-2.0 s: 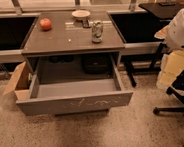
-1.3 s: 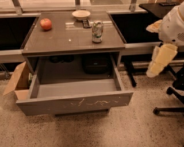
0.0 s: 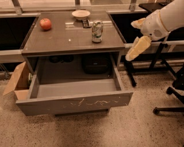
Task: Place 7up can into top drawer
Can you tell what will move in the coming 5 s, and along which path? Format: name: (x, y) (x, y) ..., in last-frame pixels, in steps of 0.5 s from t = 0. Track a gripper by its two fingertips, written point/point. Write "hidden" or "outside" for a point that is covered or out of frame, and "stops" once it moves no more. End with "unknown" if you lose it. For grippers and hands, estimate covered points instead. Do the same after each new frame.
green and silver 7up can: (97, 32) (97, 32) (97, 32) (97, 32) (97, 32) (97, 32) (97, 32) (97, 31) (97, 30) (95, 29) (94, 29)
robot gripper: (128, 59)/(132, 24) (116, 50)/(124, 22) (106, 46)/(117, 23) (104, 44)/(116, 22) (101, 40)/(115, 20) (96, 37)/(111, 18) (91, 36)/(106, 17) (90, 31)/(99, 20) (90, 28)/(97, 19) (90, 27)/(95, 18) (87, 27)/(94, 17)

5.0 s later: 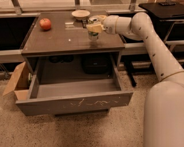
green and silver 7up can: (94, 29) (85, 33) (75, 38) (69, 45) (69, 55) (69, 65) (70, 75) (72, 77) (73, 78) (73, 79) (73, 80)
robot gripper: (87, 27)/(94, 17) (78, 32)/(84, 21) (69, 37)/(75, 25) (64, 43)/(69, 32) (64, 53)/(68, 43) (64, 64)/(68, 54) (66, 74)/(69, 65) (66, 76)/(70, 66) (67, 77)/(70, 68) (67, 80)/(71, 67) (68, 82)/(72, 67)

